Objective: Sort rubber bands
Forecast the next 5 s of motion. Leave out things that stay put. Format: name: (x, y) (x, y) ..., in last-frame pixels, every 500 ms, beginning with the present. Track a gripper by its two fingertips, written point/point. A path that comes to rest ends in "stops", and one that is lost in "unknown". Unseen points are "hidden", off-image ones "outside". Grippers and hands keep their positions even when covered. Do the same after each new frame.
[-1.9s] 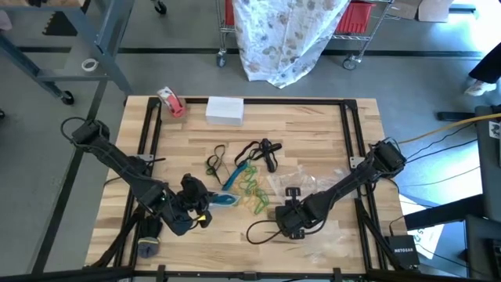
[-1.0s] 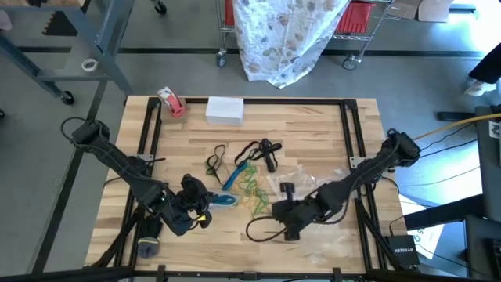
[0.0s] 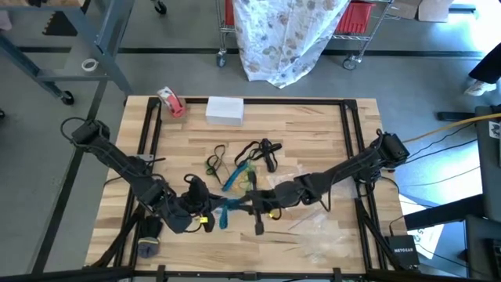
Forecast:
clear zip bag with blue bands: (222, 204) (224, 202) (226, 199) (228, 197) (228, 198) (227, 200) (227, 200) (225, 198) (210, 182) (203, 165) (203, 162)
blue rubber band: (224, 215) (224, 211) (224, 207) (224, 204) (226, 200) (228, 201) (232, 200) (231, 196) (218, 178) (208, 161) (207, 158)
robot's left gripper: (227, 199)/(227, 199) (227, 199)/(227, 199) (225, 199)/(225, 199) (228, 192)/(228, 192) (227, 192)/(227, 192) (226, 197)/(226, 197) (228, 194)/(228, 194) (226, 194)/(226, 194) (206, 169)/(206, 169) (198, 158)/(198, 158) (199, 156)/(199, 156)
robot's right gripper: (227, 207)/(227, 207) (238, 207)/(238, 198) (250, 213)/(249, 201) (227, 210)/(226, 201) (221, 206)/(221, 200) (234, 196)/(234, 196) (237, 194)/(237, 193) (247, 196)/(249, 184) (247, 191)/(247, 179) (236, 183)/(235, 173) (236, 178)/(234, 169)

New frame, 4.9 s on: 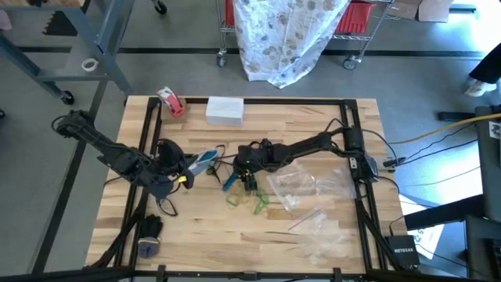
clear zip bag with blue bands: (203, 162) (204, 163) (206, 170) (215, 189) (218, 195) stops
blue rubber band: (207, 157) (208, 158) (211, 165) (221, 186) (223, 192) stops
blue rubber band: (235, 175) (235, 175) (238, 179) (248, 202) (243, 213) (241, 215) hidden (244, 225) (248, 230) (245, 228) (243, 228)
robot's left gripper: (199, 156)/(199, 156) (199, 156)/(199, 156) (201, 162)/(201, 162) (213, 183)/(213, 183) (214, 190)/(214, 190) stops
robot's right gripper: (236, 177)/(234, 168) (236, 179)/(235, 172) (240, 175)/(240, 175) (252, 190)/(252, 190) (251, 214)/(251, 214) (249, 210)/(249, 209) (245, 221)/(243, 211) (247, 223)/(244, 213) (254, 230)/(251, 222) (254, 228)/(250, 219) (250, 226)/(247, 219)

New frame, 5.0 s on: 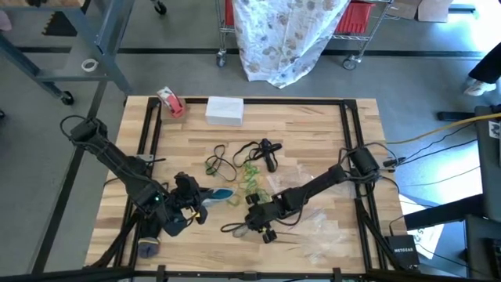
clear zip bag with blue bands: (217, 196) (218, 197) (221, 203) (224, 208) (224, 210) (224, 205) (224, 202) (225, 205) stops
blue rubber band: (222, 193) (223, 194) (226, 200) (229, 206) (227, 207) (225, 205) (224, 204) (224, 207) stops
blue rubber band: (243, 228) (244, 223) (231, 194) (216, 196) (218, 204) (224, 198) (229, 195) (231, 201) stops
robot's left gripper: (214, 190)/(214, 190) (214, 191)/(214, 191) (218, 197)/(218, 197) (226, 202)/(226, 202) (229, 202)/(229, 202) (228, 202)/(228, 202) (228, 201)/(228, 201) (229, 199)/(229, 199) (225, 201)/(225, 201) stops
robot's right gripper: (250, 226)/(247, 219) (249, 220)/(248, 220) (237, 202)/(237, 202) (222, 203)/(222, 203) (221, 207)/(221, 207) (232, 199)/(232, 199) (231, 194)/(231, 194) (231, 204)/(231, 204) (235, 205)/(236, 193) (231, 196)/(233, 185) (237, 195)/(239, 186)

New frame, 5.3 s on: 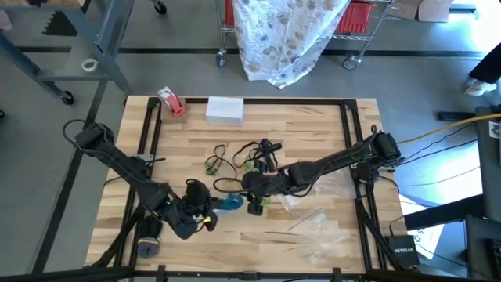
blue rubber band: (232, 202) (229, 208) (229, 207) (229, 202) (228, 204) (227, 202) (225, 204) (222, 208) (226, 210) (230, 211) (229, 213)
robot's left gripper: (223, 200)/(223, 200) (223, 201)/(223, 201) (222, 203)/(222, 203) (222, 203)/(222, 203) (221, 203)/(221, 203) (221, 204)/(221, 204) (219, 210)/(219, 210) (221, 207)/(221, 207) (220, 205)/(220, 205) stops
robot's right gripper: (241, 195)/(242, 186) (239, 204)/(237, 195) (235, 207)/(232, 199) (232, 202)/(229, 194) (235, 199)/(235, 198) (232, 202)/(232, 202) (223, 207)/(223, 207) (218, 215)/(218, 215) (224, 220)/(224, 220) stops

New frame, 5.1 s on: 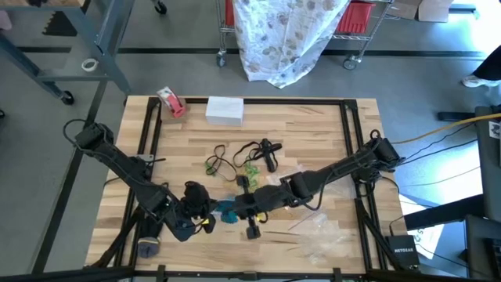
robot's right gripper: (223, 216)/(223, 216) (218, 207)/(218, 207) (215, 198)/(215, 198) (217, 198)/(217, 198) (221, 205)/(221, 205) (226, 205)/(226, 205) (235, 207)/(233, 197) (232, 198)/(232, 187) (248, 221)/(244, 211) (240, 216)/(238, 210) (240, 225)/(240, 225)

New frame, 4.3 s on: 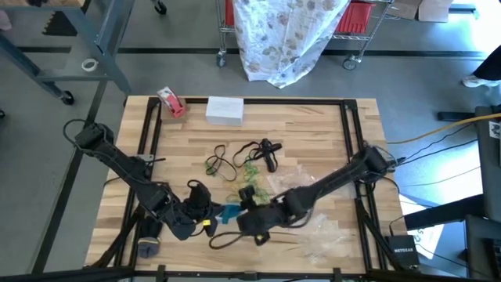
robot's left gripper: (226, 207)/(226, 207) (225, 199)/(225, 199) (224, 203)/(224, 203) (222, 207)/(223, 211) (208, 211)/(209, 216) (207, 205)/(208, 210) (207, 208)/(208, 213) (208, 206)/(209, 210) (210, 209)/(210, 209) (211, 214)/(211, 214) (212, 217)/(212, 217)
robot's right gripper: (239, 219)/(236, 209) (240, 220)/(240, 220) (240, 215)/(240, 215) (241, 213)/(241, 213) (241, 212)/(241, 212) (239, 212)/(239, 212) (239, 212)/(239, 212) (239, 211)/(239, 211) (239, 213)/(239, 213) (222, 219)/(220, 209) (215, 217)/(214, 210)

